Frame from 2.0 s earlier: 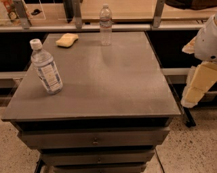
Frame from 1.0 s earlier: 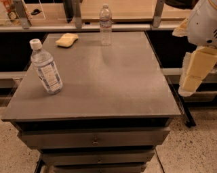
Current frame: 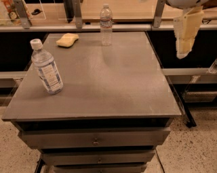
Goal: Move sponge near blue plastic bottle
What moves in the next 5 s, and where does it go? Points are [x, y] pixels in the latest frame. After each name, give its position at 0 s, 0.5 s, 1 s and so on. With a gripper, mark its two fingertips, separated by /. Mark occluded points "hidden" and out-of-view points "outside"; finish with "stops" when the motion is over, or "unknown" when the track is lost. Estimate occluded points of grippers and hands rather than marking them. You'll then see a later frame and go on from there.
robot gripper: [159, 0]/[181, 57] [153, 0]/[178, 53] [148, 0]/[175, 49] [138, 2]/[168, 48] [120, 7]/[154, 52] [101, 12]/[141, 56] [92, 14]/[127, 59] [84, 7]/[114, 55] [74, 5]/[103, 54] [66, 5]/[94, 53] [64, 8]/[88, 53]

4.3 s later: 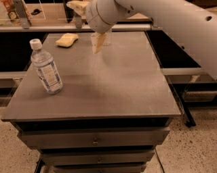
robot gripper: [67, 4]/[95, 52] [65, 7]/[90, 53] [62, 11]/[85, 54] [60, 13]/[81, 54] [56, 13]/[77, 52] [53, 13]/[74, 51] [52, 14]/[73, 51] [50, 14]/[72, 51] [49, 11]/[72, 47] [47, 7]/[72, 43] [38, 15]/[71, 47]

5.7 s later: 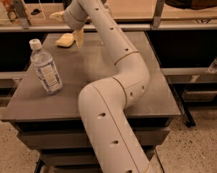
robot gripper: [50, 17]/[79, 47] [50, 13]/[77, 46] [49, 10]/[75, 45] [50, 7]/[74, 44] [51, 7]/[74, 45] [52, 7]/[74, 45] [53, 10]/[73, 48] [54, 7]/[72, 49] [53, 9]/[70, 51] [52, 11]/[67, 53] [52, 11]/[66, 52]

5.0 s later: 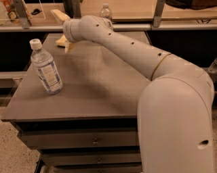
robot gripper: [52, 11]/[66, 52] [56, 9]/[70, 51] [61, 9]/[74, 49] [61, 8]/[73, 47] [58, 7]/[71, 46] [55, 8]/[68, 44] [52, 14]/[64, 43] [50, 20]/[66, 47] [52, 22]/[65, 43] [55, 23]/[63, 36] [58, 24]/[60, 28]

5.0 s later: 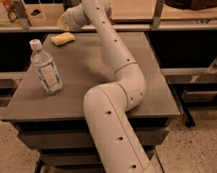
robot gripper: [58, 24]/[60, 28] [57, 24]/[59, 28] [57, 16]/[59, 22] [54, 9]/[61, 23] [48, 6]/[65, 39] [44, 9]/[65, 48] [43, 12]/[64, 51] [46, 10]/[65, 50] [49, 9]/[66, 49] [51, 8]/[66, 48] [51, 8]/[65, 48]

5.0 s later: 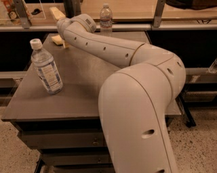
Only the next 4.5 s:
robot gripper: [51, 8]/[65, 48] [50, 8]/[64, 47] [49, 13]/[61, 45] [48, 19]/[57, 42] [51, 28]/[54, 38] [52, 29]/[54, 36] [53, 28]/[55, 34] [52, 24]/[57, 37] [49, 17]/[62, 46] [48, 10]/[62, 47]

